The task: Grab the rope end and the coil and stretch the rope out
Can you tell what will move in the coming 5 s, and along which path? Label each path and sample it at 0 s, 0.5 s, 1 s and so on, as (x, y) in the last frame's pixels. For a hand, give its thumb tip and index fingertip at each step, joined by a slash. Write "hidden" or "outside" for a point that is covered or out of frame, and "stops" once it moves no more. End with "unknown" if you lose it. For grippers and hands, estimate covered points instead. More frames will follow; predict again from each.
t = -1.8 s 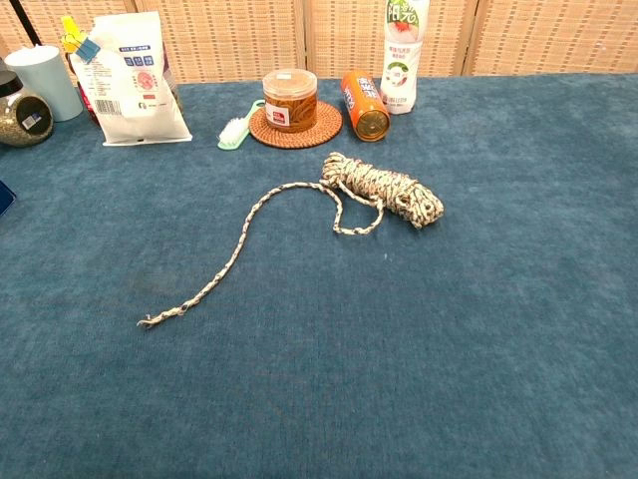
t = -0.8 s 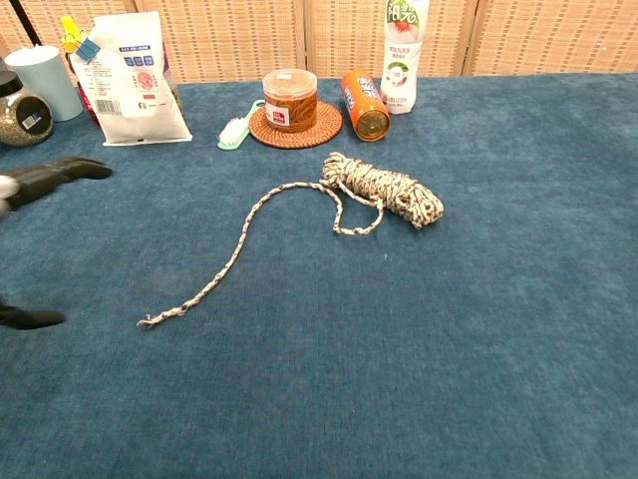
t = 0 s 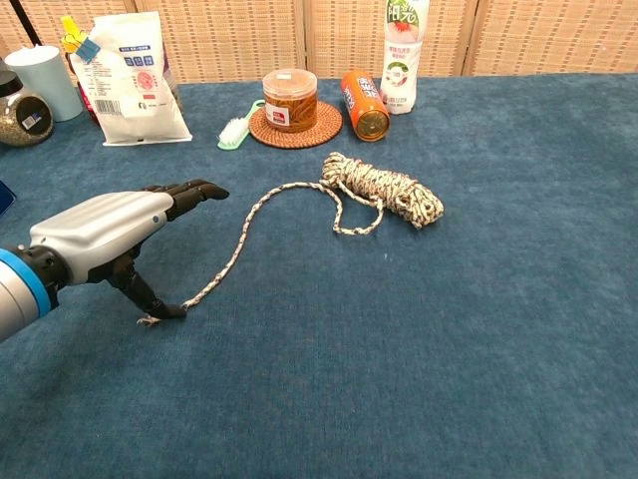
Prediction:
left robot hand: (184, 312)/(227, 195) (157, 263)/(188, 158) (129, 259)/(168, 157) (129, 256)/(155, 191) (143, 254)/(154, 226) (150, 251)/(164, 231) (153, 252)/(166, 236) (162, 257)/(173, 243) (166, 259)/(176, 247) (165, 257)/(174, 247) (164, 254)/(170, 247)

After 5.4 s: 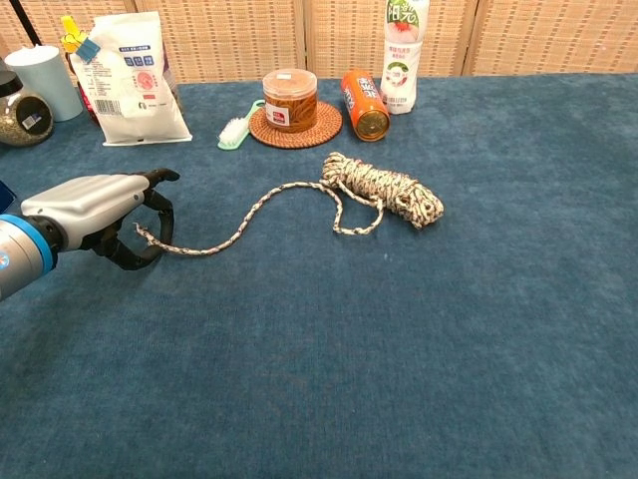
speckled rope coil with loose end: (351, 195) (351, 194) (348, 188) (344, 181) (342, 173) (342, 170) (341, 172) (341, 173) (340, 175) (342, 176) (358, 179)
left robot hand: (161, 247)/(165, 243) (151, 237)/(155, 234) (122, 162)/(128, 157) (75, 90)/(81, 85) outside outside outside outside outside outside outside
right robot hand: outside outside outside (573, 220)/(515, 114) (521, 225)/(476, 123) (448, 225)/(420, 126) (403, 220)/(386, 127) (386, 220)/(377, 131) (387, 215)/(384, 153) (393, 208)/(395, 174) (410, 206)/(408, 168)

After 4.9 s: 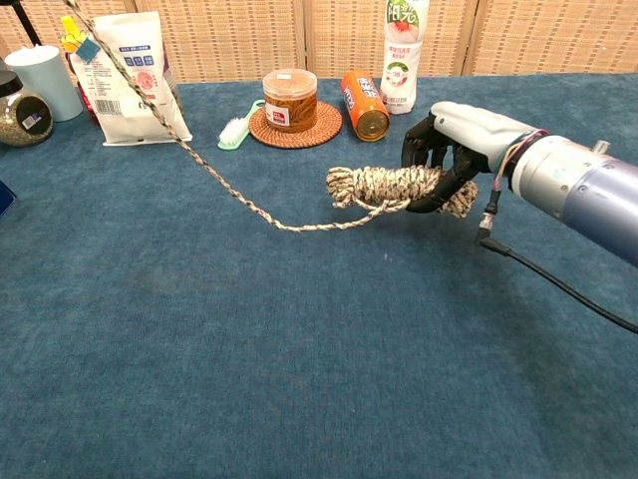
speckled rope coil with loose end: (355, 180) (364, 184) (366, 202) (368, 220) (369, 239) (362, 208) (354, 125) (373, 81) (398, 62) (413, 80) (421, 104)
left robot hand: outside (107, 6)/(116, 2) outside outside outside outside (233, 44)/(237, 38) (234, 66)/(239, 61) (240, 101)/(246, 97) (283, 98)/(290, 93) (355, 49)/(365, 46)
right robot hand: (408, 208)/(407, 170) (404, 210)/(401, 172) (388, 230)/(383, 190) (389, 254)/(379, 212) (399, 274)/(381, 230) (397, 246)/(377, 192) (380, 161)/(377, 108) (386, 105)/(397, 63) (401, 73)/(423, 40) (425, 92)/(447, 62) (428, 126)/(446, 92)

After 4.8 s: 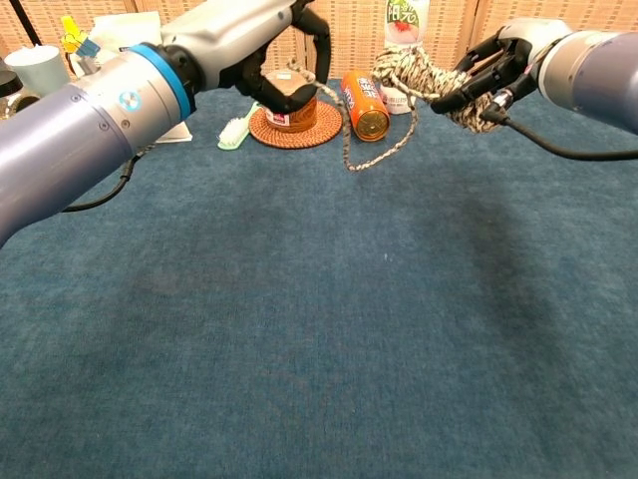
speckled rope coil with loose end: (421, 92) (421, 118) (449, 125) (464, 129) (454, 139) (427, 173) (394, 201) (365, 142) (366, 65) (402, 34) (429, 31)
left robot hand: (313, 87)/(321, 82) (404, 5)/(415, 5) outside outside outside outside outside (321, 9)/(325, 1) (302, 73)/(307, 63) (276, 119)/(280, 111) (262, 142)/(266, 135)
right robot hand: (432, 107)/(454, 76) (423, 148)/(438, 111) (446, 151)/(463, 117) (459, 154)/(477, 120) (450, 166)/(463, 132) (431, 202)/(436, 165) (409, 231)/(404, 184) (382, 177)/(380, 126) (375, 86)/(396, 47) (403, 40)/(429, 7) (437, 31)/(461, 0)

